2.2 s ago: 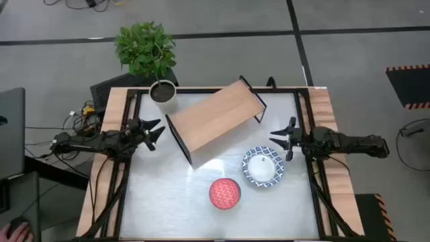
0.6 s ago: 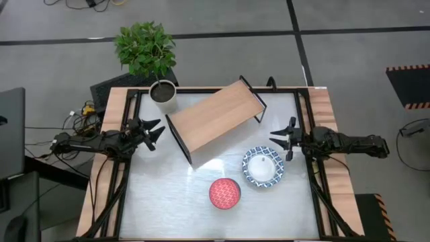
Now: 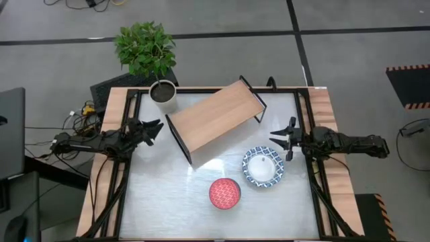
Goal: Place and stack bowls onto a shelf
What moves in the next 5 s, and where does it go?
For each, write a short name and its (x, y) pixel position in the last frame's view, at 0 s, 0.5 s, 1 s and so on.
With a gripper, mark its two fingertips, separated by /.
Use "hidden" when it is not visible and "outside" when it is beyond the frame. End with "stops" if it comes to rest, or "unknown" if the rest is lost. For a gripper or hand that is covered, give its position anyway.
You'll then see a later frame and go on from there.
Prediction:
robot's left gripper: (160, 121)/(163, 124) (159, 120)/(161, 121) (161, 122)/(161, 121) (160, 120)/(159, 119) (146, 107)/(140, 107) (151, 103)/(147, 105) (157, 104)/(155, 107) (157, 102)/(154, 105) (155, 100)/(153, 102) stops
robot's right gripper: (269, 138)/(270, 133) (269, 138)/(270, 132) (270, 137)/(270, 134) (271, 133)/(271, 130) (283, 116)/(282, 113) (278, 119)/(283, 114) (280, 146)/(287, 140) (284, 155)/(292, 151) (275, 168)/(283, 165) (275, 168)/(283, 165) (272, 169)/(279, 167)

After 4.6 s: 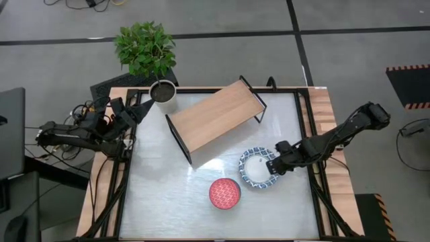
blue patterned paper bowl: (259, 167) (257, 168) (256, 171) (256, 175) (253, 166) (248, 130) (241, 102) (240, 99) (238, 100) stops
blue patterned paper bowl: (259, 167) (257, 168) (256, 172) (257, 176) stops
blue patterned paper bowl: (259, 168) (257, 169) (256, 172) (257, 177) stops
blue patterned paper bowl: (259, 168) (257, 169) (256, 172) (257, 177) stops
robot's right gripper: (274, 168)/(282, 166) (271, 170)/(278, 167) (272, 170)/(276, 169) (274, 172)/(274, 172) (271, 163)/(271, 163) (268, 128)/(268, 128) (260, 97)/(260, 97) (256, 98)/(257, 98) (255, 95)/(259, 95) (268, 112)/(275, 110) (276, 157)/(284, 155)

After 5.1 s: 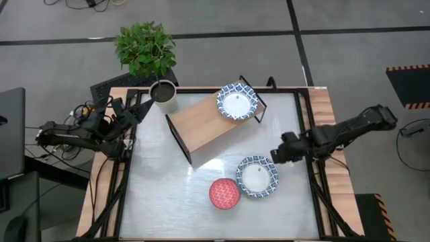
blue patterned paper bowl: (257, 177) (257, 177) (257, 177) (257, 177) (256, 177) (257, 177) (253, 160) (248, 139) (242, 113) (237, 93) (238, 99)
robot's right gripper: (276, 160)/(285, 159) (272, 169)/(280, 168) (269, 172)/(277, 170) (271, 172)/(276, 171) (273, 174)/(274, 173) (274, 171)/(275, 171) (268, 158)/(269, 157) (268, 122)/(268, 122) (259, 90)/(260, 90) (256, 90)/(256, 90) (256, 93)/(258, 93)

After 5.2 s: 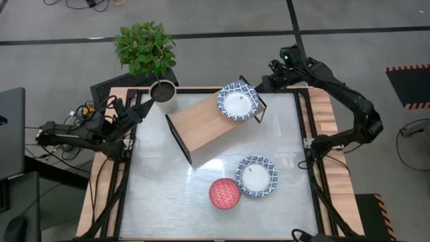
blue patterned paper bowl: (257, 177) (257, 177) (257, 177) (257, 177) (256, 177) (256, 177) (256, 176) (256, 175) (255, 173) (254, 156) (256, 130)
blue patterned paper bowl: (257, 177) (257, 177) (257, 177) (257, 177) (256, 177) (256, 177) (256, 177) (256, 175) (255, 174) (257, 159) (271, 149)
robot's right gripper: (254, 88)/(258, 88) (265, 105)/(269, 103) (273, 147)/(280, 144) (272, 163)/(280, 160) (267, 166)/(275, 163) (268, 167)/(273, 165) (268, 169)/(272, 167) (270, 170)/(271, 169) (270, 164)/(271, 163) (271, 152)/(272, 152) (276, 130)/(277, 130)

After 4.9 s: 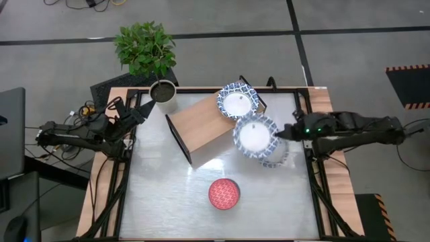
blue patterned paper bowl: (256, 136) (257, 105) (246, 91) (239, 95) (239, 99) stops
blue patterned paper bowl: (270, 149) (277, 148) (277, 148) (277, 148) (277, 148) (277, 148) (277, 148) (277, 148) (277, 148) (277, 147) (278, 145)
robot's right gripper: (275, 135)/(276, 135) (277, 111)/(277, 111) (265, 96)/(265, 97) (255, 97)/(256, 97) (255, 94)/(258, 97) (266, 123)/(272, 123) (272, 157)/(276, 149) (273, 162)/(276, 153) (270, 165)/(273, 156) (270, 164)/(273, 155) (273, 159)/(273, 159)

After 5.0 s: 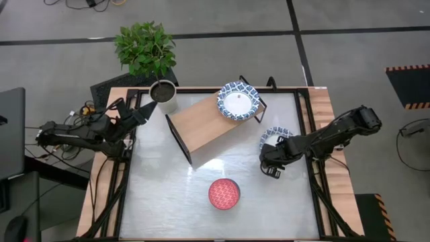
blue patterned paper bowl: (278, 145) (273, 151) (265, 110) (242, 85) (240, 97) stops
robot's left gripper: (154, 102)/(156, 102) (155, 102)/(157, 102) (154, 102)/(157, 102) (155, 102)/(157, 103) (155, 102)/(157, 103) (155, 102)/(157, 103) (156, 103)/(158, 104) (164, 114)/(164, 117) (168, 128)/(167, 132) (168, 140)/(168, 145) (168, 140)/(168, 145)
robot's right gripper: (273, 159)/(273, 159) (272, 164)/(272, 164) (275, 122)/(275, 122) (246, 103)/(246, 103) (242, 110)/(242, 109) (242, 111)/(241, 104) (243, 108)/(244, 97) (249, 137)/(251, 127) (228, 172)/(229, 161) (223, 181)/(222, 170) (218, 185)/(216, 174)

